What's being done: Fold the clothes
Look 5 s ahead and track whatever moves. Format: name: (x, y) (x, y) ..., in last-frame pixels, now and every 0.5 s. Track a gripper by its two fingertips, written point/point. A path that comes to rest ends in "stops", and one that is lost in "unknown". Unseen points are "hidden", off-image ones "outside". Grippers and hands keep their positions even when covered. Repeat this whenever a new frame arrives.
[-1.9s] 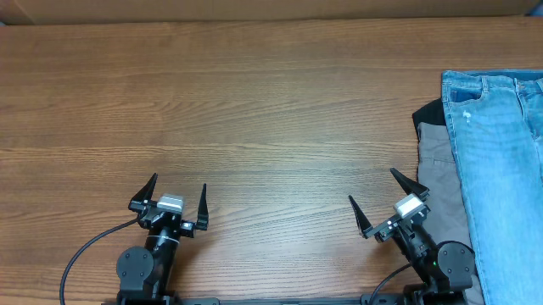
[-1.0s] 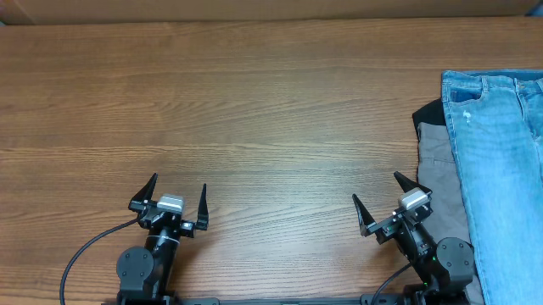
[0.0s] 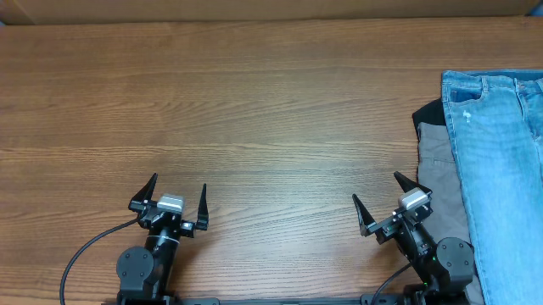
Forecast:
robot's left gripper: (157, 175)/(203, 184) (157, 175)/(203, 184) (157, 175)/(203, 184) (157, 175)/(203, 184) (157, 175)/(203, 184) (157, 175)/(203, 184) (157, 175)/(203, 184) (157, 175)/(203, 184) (157, 175)/(203, 184) (157, 175)/(203, 184) (175, 174)/(218, 189)
robot's right gripper: (354, 196)/(393, 174) (354, 196)/(393, 174) (354, 196)/(393, 174) (354, 196)/(393, 174) (354, 196)/(393, 174) (354, 196)/(393, 174) (354, 196)/(393, 174) (354, 196)/(393, 174) (354, 196)/(393, 174) (354, 195)/(394, 174) (346, 203)/(381, 176)

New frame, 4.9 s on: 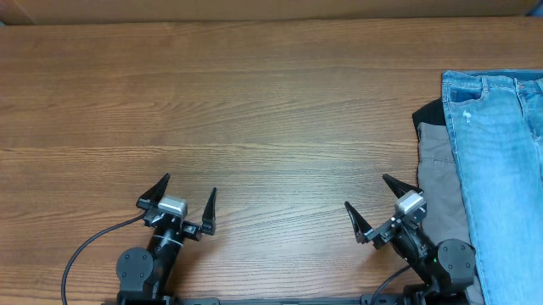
light blue jeans: (504, 180) (504, 180) (504, 180) (504, 180) (504, 180) (504, 180) (504, 180) (523, 152) (462, 152) (336, 171) (311, 175)
robot's left gripper: (170, 175)/(213, 188) (150, 162)/(204, 183) (157, 134)/(205, 136) (172, 141)/(215, 139) (173, 135)/(216, 133) (173, 134)/(216, 131) (173, 134)/(216, 131) (173, 136)/(216, 132) (125, 106)/(182, 103) (52, 102)/(128, 95) (140, 74)/(191, 68)
robot's right gripper: (346, 203)/(382, 176) (365, 193)/(405, 169) (358, 133)/(397, 134) (409, 43)/(445, 62) (421, 74)/(453, 91) (441, 87)/(462, 100) (456, 96)/(457, 96) (537, 39)/(538, 40) outside (285, 10)/outside (348, 55)/(417, 43)

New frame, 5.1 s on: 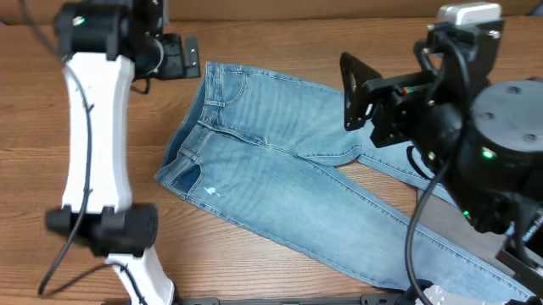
light blue jeans: (311, 175) (311, 175) (307, 176) (247, 181) (202, 185) (202, 185) (202, 185) (202, 185) (202, 185) (204, 184) (216, 177)
robot's left gripper: (149, 72)/(197, 66) (182, 85)/(218, 80) (204, 90)/(210, 90) (115, 124)/(115, 124) outside/(10, 100) (33, 71)/(76, 50) (52, 89)/(97, 71) (52, 89)/(97, 71) (50, 90)/(99, 70) stops
robot's right gripper: (342, 60)/(410, 50) (325, 84)/(381, 83) (322, 91)/(376, 94) (326, 101)/(377, 105) (312, 89)/(369, 98) (383, 63)/(419, 84) (383, 97)/(405, 108) (384, 108)/(384, 108) (415, 84)/(425, 91) (378, 121)/(379, 121) (427, 61)/(443, 73)

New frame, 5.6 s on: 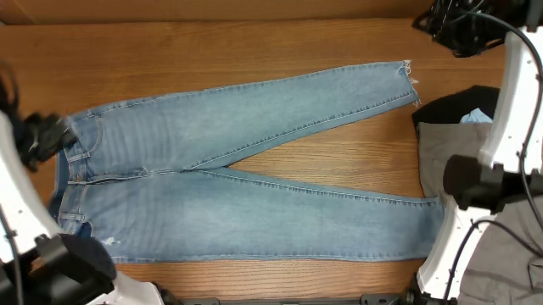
light blue jeans: (231, 170) (227, 170) (227, 170) (227, 170) (227, 170) (222, 167) (217, 163) (215, 162) (219, 163) stops
robot's left gripper: (21, 187)/(65, 154) (77, 209)/(81, 204) (67, 179)/(76, 166) (65, 162)/(80, 145) (67, 152)/(73, 146) (62, 128)/(62, 128) (35, 123)/(44, 114) (31, 184)/(31, 184) (54, 223)/(56, 219) (69, 225)/(69, 223) (47, 212)/(47, 212)
robot's right gripper: (412, 21)/(433, 33) (354, 24)/(377, 30) (348, 25)/(372, 32) stops

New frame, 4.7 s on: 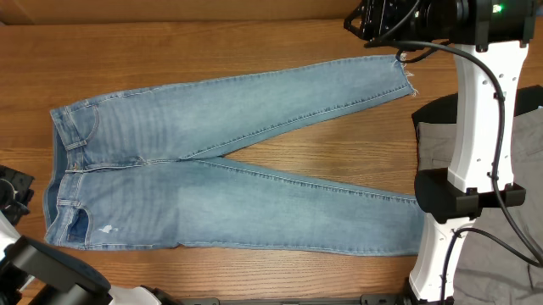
light blue jeans: (223, 162) (223, 162) (222, 162) (222, 162) (223, 162) (217, 163) (205, 165) stops
robot's left gripper: (25, 202)/(26, 201) (59, 217)/(59, 217) (77, 239)/(77, 239) (27, 199)/(33, 189) (78, 185)/(85, 177) (53, 162)/(55, 161) (2, 161)/(26, 134) outside/(42, 114) (14, 136)/(65, 115) (43, 116)/(102, 106) (44, 115)/(103, 106)
robot's right gripper: (346, 26)/(371, 33) (346, 26)/(372, 33) (346, 26)/(372, 33) (345, 26)/(372, 33) (346, 26)/(372, 33) (346, 26)/(372, 33) (363, 20)/(392, 27) (443, 29)/(481, 36) (407, 56)/(455, 70) (416, 85)/(474, 79) (414, 96)/(475, 92)

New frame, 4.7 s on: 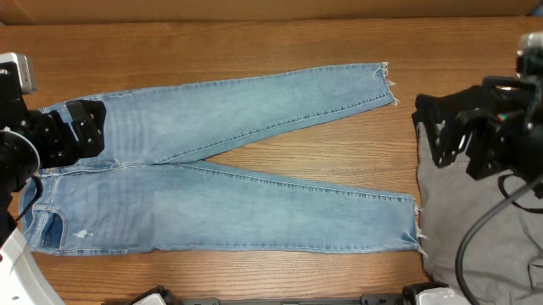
robot's left gripper: (44, 115)/(103, 106) (45, 116)/(104, 107) (46, 117)/(104, 108) (45, 117)/(104, 107) (43, 114)/(103, 105) (43, 142)/(98, 123) (48, 169)/(96, 140) (48, 169)/(95, 140) (43, 172)/(91, 142) (16, 190)/(65, 152) (18, 187)/(67, 149)
robot's right gripper: (418, 98)/(483, 80) (408, 90)/(466, 90) (448, 38)/(526, 24) (479, 50)/outside (468, 139)/(540, 150) (390, 182)/(432, 197) (399, 193)/(415, 209) (394, 198)/(399, 205) (396, 156)/(408, 170) (415, 187)/(430, 204) (409, 205)/(419, 217)

